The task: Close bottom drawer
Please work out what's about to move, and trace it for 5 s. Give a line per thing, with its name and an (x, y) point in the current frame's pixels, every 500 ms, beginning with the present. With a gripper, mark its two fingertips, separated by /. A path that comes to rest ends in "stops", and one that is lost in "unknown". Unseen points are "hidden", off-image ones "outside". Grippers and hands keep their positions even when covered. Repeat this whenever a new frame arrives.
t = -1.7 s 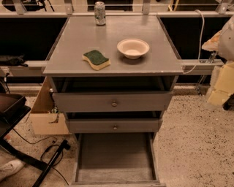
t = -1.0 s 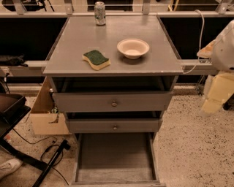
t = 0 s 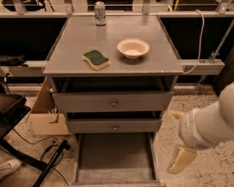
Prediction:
robot gripper with yellow fingers: (170, 112)/(171, 172) (164, 130)/(163, 181) (162, 140)/(159, 186) (162, 148)/(157, 186) (159, 168)/(155, 186) (158, 184)/(152, 186) (155, 186)/(151, 186) (149, 186)/(148, 186) (143, 186)/(143, 186) (138, 186)/(138, 186) (135, 186)/(135, 186)

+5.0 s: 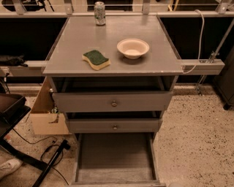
gray wooden drawer with knob: (116, 160) (116, 157) (116, 153) (116, 150) (115, 146) (115, 141) (115, 137) (115, 136) (115, 135) (115, 132) (115, 130)
robot gripper with yellow fingers: (135, 186)/(135, 186) (134, 186)/(134, 186) (133, 184)/(133, 185) (132, 182)/(132, 184) (131, 176)/(131, 178) (130, 168)/(130, 170) (129, 163)/(129, 165) (129, 163)/(129, 165) (129, 162)/(129, 164) (130, 159)/(130, 161) (132, 156)/(132, 158)

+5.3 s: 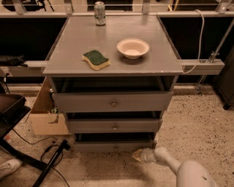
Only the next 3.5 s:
robot gripper with yellow fingers: (133, 154)/(133, 156) (133, 154)/(133, 156) (133, 154)/(133, 156) (135, 149)/(131, 165) (136, 147)/(131, 165) (136, 149)/(132, 162) (134, 155)/(134, 157) (155, 149)/(155, 152)

